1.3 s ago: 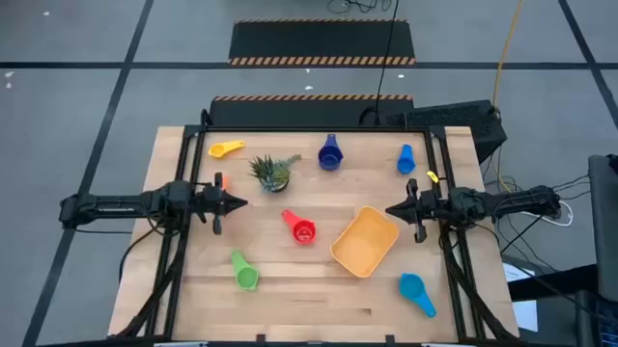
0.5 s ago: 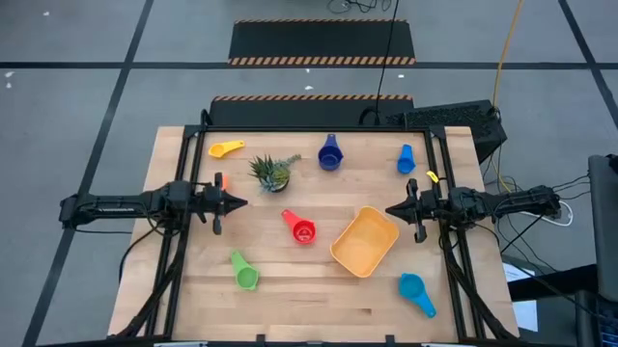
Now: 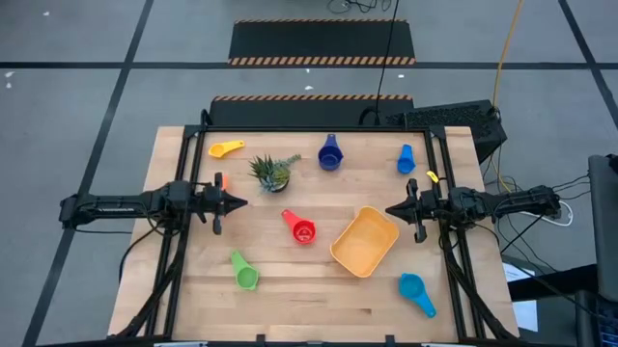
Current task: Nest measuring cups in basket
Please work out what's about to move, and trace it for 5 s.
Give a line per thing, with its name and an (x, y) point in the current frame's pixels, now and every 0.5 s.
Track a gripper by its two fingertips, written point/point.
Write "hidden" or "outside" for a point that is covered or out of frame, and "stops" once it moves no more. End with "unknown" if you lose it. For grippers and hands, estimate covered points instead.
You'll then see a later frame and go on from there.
robot's left gripper: (249, 204)/(249, 204) (249, 204)/(249, 204) (249, 204)/(249, 204) (249, 203)/(249, 204) (249, 202)/(248, 202) (248, 199)/(248, 199) (248, 199)/(248, 199) (234, 163)/(234, 164) (236, 157)/(237, 157) (250, 178)/(250, 179) (256, 174)/(256, 175)
robot's right gripper: (385, 213)/(385, 213) (385, 213)/(385, 213) (385, 213)/(385, 213) (385, 213)/(385, 213) (397, 201)/(397, 201) (413, 192)/(413, 192) (407, 175)/(407, 175) (417, 155)/(417, 155) (380, 141)/(380, 140) (355, 175)/(356, 173) (396, 153)/(397, 151)

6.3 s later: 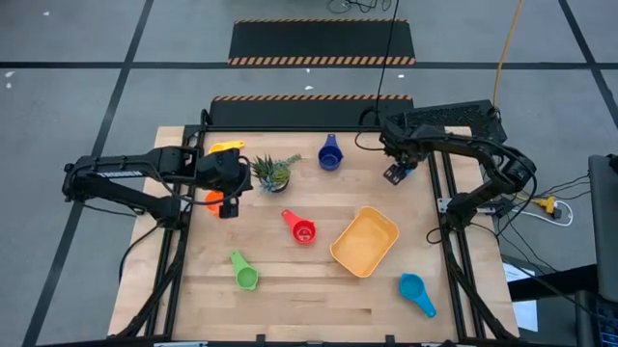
small blue measuring cup: (406, 161) (406, 161) hidden hidden hidden hidden (328, 184) (309, 214) (305, 218) stops
robot's left gripper: (253, 188)/(253, 189) (254, 188)/(254, 188) (253, 188)/(253, 188) (253, 188)/(253, 189) (253, 188)/(253, 189) (253, 187)/(253, 187) (258, 189)/(258, 189) (271, 211)/(269, 215) (284, 192)/(279, 213) (292, 203)/(290, 211) (288, 207)/(288, 207)
robot's right gripper: (399, 172)/(408, 163) (396, 173)/(406, 164) (396, 172)/(406, 163) (396, 173)/(406, 163) (398, 174)/(404, 168) (383, 165)/(384, 165) (328, 205)/(327, 204) (312, 227)/(312, 226) (314, 231)/(314, 230) (311, 231)/(310, 230) (309, 227)/(307, 217)

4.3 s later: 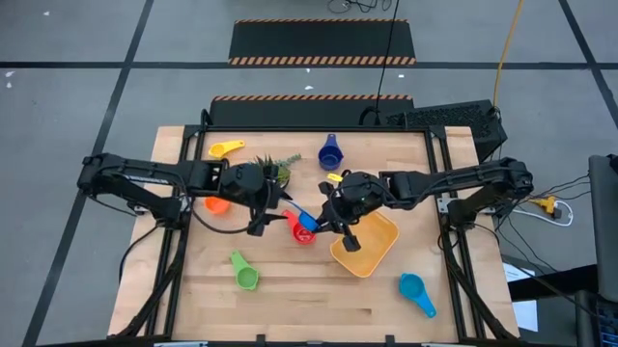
small blue measuring cup: (304, 218) (305, 219) (302, 218) (285, 227) (260, 249) (251, 250) (243, 259) (240, 265) (238, 277) (235, 290) (238, 283)
green measuring cup: (244, 273) (244, 273) (244, 273) (244, 273) (244, 273) (244, 273) (244, 273) (239, 280) (235, 288) (237, 286) (243, 279)
robot's left gripper: (293, 199)/(288, 216) (289, 207)/(289, 208) (285, 203)/(285, 204) (267, 214)/(267, 215) (241, 237)/(241, 238) (231, 243)/(231, 243) (221, 262)/(221, 262) (222, 262)/(222, 262) (220, 268)/(220, 268) (212, 285)/(212, 285) (221, 273)/(221, 273)
robot's right gripper: (311, 231)/(311, 230) (309, 229)/(308, 227) (309, 222)/(306, 203) (319, 223)/(316, 203) (324, 218)/(325, 199) (324, 220)/(326, 202) stops

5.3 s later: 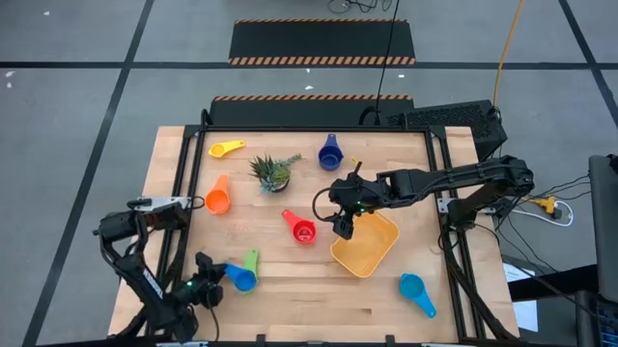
robot's left gripper: (227, 264)/(227, 268) (223, 251)/(224, 262) (215, 254)/(216, 267) (219, 263)/(220, 270) (223, 277)/(223, 279) (228, 258)/(228, 261) (227, 246)/(227, 249) (244, 250)/(244, 252) (248, 251)/(248, 253) stops
robot's right gripper: (324, 218)/(330, 202) (318, 221)/(322, 203) (298, 266)/(294, 246) (286, 270)/(279, 256) (290, 265)/(284, 254) (298, 267)/(292, 256) (304, 265)/(298, 254) (286, 288)/(282, 280) (276, 293)/(276, 293) (268, 282)/(268, 282) (266, 299)/(266, 299)

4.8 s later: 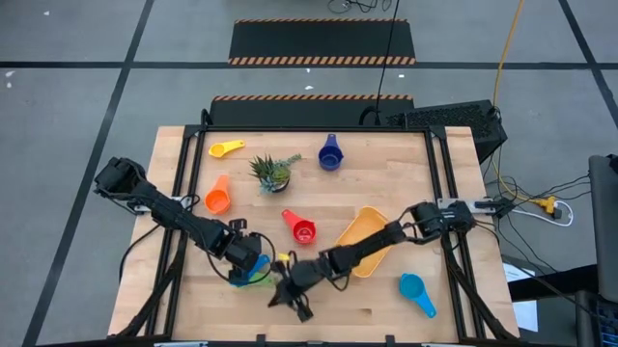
robot's left gripper: (250, 252)/(250, 254) (252, 251)/(252, 253) (253, 259)/(253, 261) (251, 261)/(251, 264) (240, 256)/(240, 259) (236, 248)/(237, 250) (243, 250)/(243, 252) (251, 260)/(247, 273) (256, 252)/(252, 270) (253, 257)/(247, 274) (256, 259)/(253, 272)
robot's right gripper: (268, 304)/(268, 304) (260, 298)/(260, 298) (259, 287)/(259, 287) (260, 274)/(260, 274) (264, 270)/(264, 270) (275, 270)/(274, 266) (280, 258)/(279, 244) (287, 262)/(286, 248) (325, 255)/(326, 241) (355, 252)/(360, 239) (382, 250)/(389, 239)

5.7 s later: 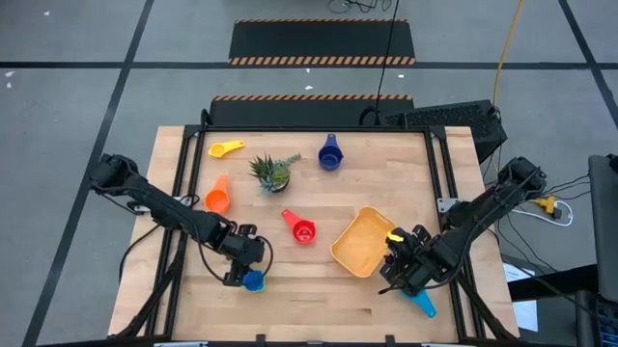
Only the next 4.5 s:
small blue measuring cup: (250, 278) (251, 278) (253, 278) (265, 270) (297, 236) (318, 202) (323, 178) (333, 183) (330, 189) (329, 194)
green measuring cup: (251, 280) (252, 280) (254, 280) (266, 272) (300, 236) (321, 201) (326, 177) (337, 182) (334, 188) (332, 194)
robot's left gripper: (256, 258)/(252, 271) (259, 263)/(255, 276) (259, 266)/(255, 278) (268, 264)/(267, 265) (306, 214)/(307, 216) (328, 189)/(329, 190) (328, 165)/(328, 166) (337, 171)/(338, 173) (336, 179)/(336, 181) (335, 185)/(335, 187)
robot's right gripper: (385, 255)/(393, 245) (390, 257)/(398, 248) (391, 257)/(400, 248) (393, 255)/(401, 246) (371, 242)/(379, 233) (361, 223)/(369, 213) (357, 218)/(365, 209) (342, 212)/(348, 204) (342, 199)/(349, 191) (339, 194)/(346, 186)

